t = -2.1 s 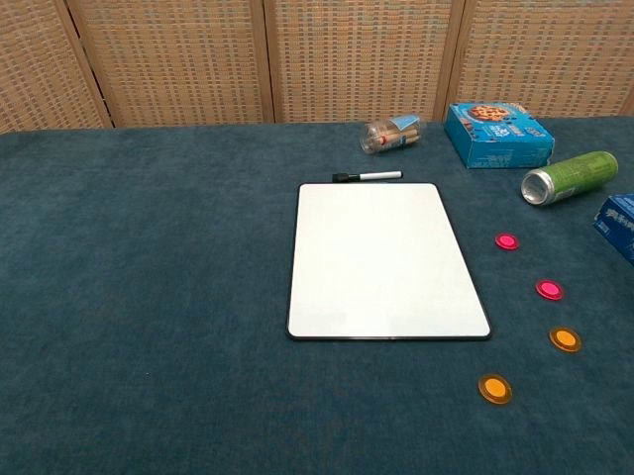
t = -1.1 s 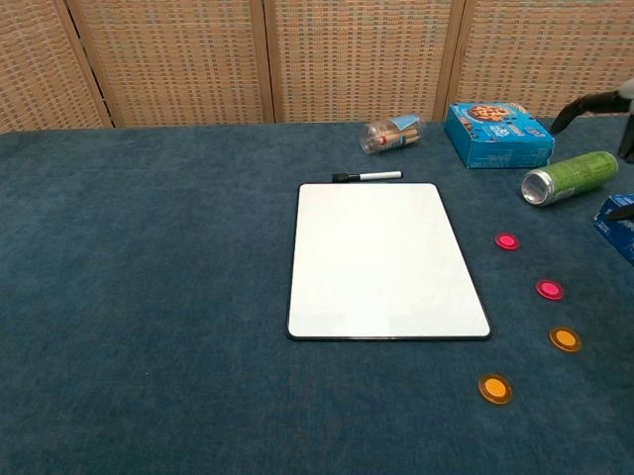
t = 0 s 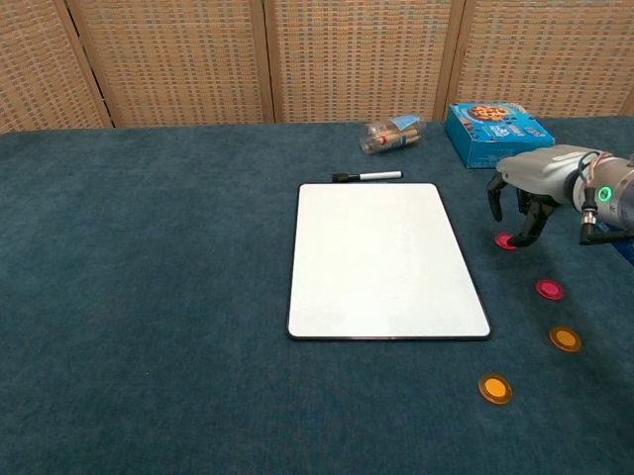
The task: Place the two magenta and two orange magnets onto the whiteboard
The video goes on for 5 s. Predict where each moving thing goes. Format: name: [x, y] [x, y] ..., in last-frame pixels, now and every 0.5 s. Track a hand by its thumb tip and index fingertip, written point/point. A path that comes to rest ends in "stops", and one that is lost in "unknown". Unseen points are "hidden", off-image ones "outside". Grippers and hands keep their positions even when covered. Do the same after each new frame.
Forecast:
magenta round magnet: [506, 240] [506, 240] [507, 241] [503, 241] [468, 222] [368, 218] [321, 233] [320, 238] stops
right robot hand: [510, 241]/[498, 219] [514, 249]/[501, 227] [514, 254]/[502, 232] [509, 252]/[497, 232] [473, 234]/[462, 213] [377, 225]/[365, 201] [376, 224]/[359, 193] [475, 245]/[453, 211] [544, 281]/[521, 249] [544, 298]/[521, 268] [546, 301]/[524, 272]

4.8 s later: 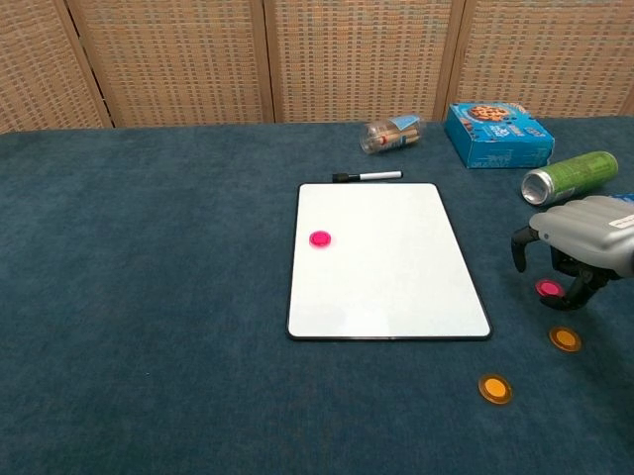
magenta round magnet: [549, 289] [549, 289] [549, 290] [534, 279] [456, 242] [412, 223] [406, 232] [402, 237] stops
right robot hand: [544, 300]/[521, 270] [549, 302]/[527, 276] [552, 305]/[533, 281] [537, 294]/[522, 272] [457, 256]/[445, 235] [413, 236]/[405, 215] [425, 228]/[413, 204] [493, 262]/[472, 233] [557, 317]/[530, 284] [575, 350]/[545, 314] [573, 355]/[544, 320]

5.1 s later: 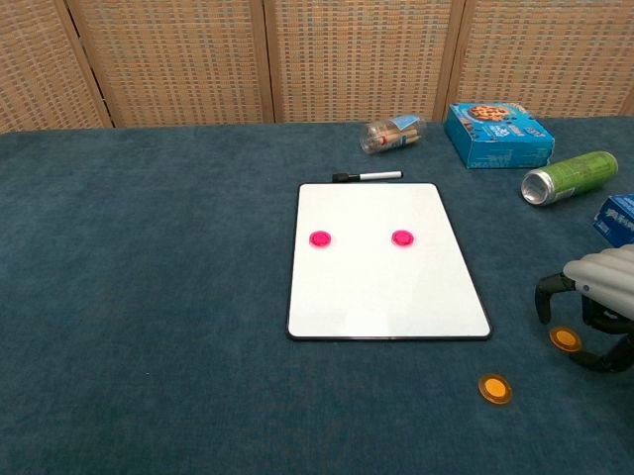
orange round magnet: [565, 338] [565, 338] [559, 338] [501, 299] [407, 265] [343, 283] stops
right robot hand: [573, 356]/[545, 321] [573, 357]/[550, 328] [566, 355]/[546, 328] [506, 316]/[490, 289] [412, 278]/[398, 252] [349, 286]/[336, 260] [388, 294]/[371, 266] [469, 356]/[443, 321] [483, 392]/[455, 356] [488, 399]/[460, 363] [494, 408]/[467, 371]

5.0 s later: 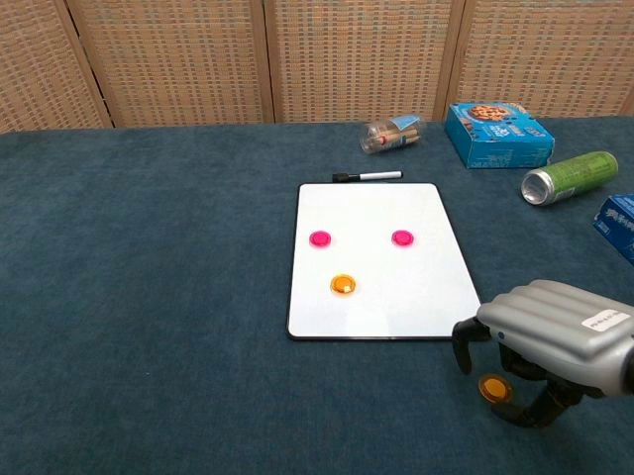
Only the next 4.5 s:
orange round magnet: [494, 388] [494, 387] [493, 387] [488, 376] [454, 321] [422, 273] [421, 272] [425, 277] [427, 281] [426, 283]
right robot hand: [494, 408]/[467, 371] [500, 406]/[473, 372] [502, 406]/[478, 375] [496, 395]/[475, 363] [459, 339]/[443, 310] [424, 289]/[413, 264] [423, 287]/[414, 263] [427, 292]/[417, 268] [429, 296]/[419, 271] [432, 296]/[417, 270]

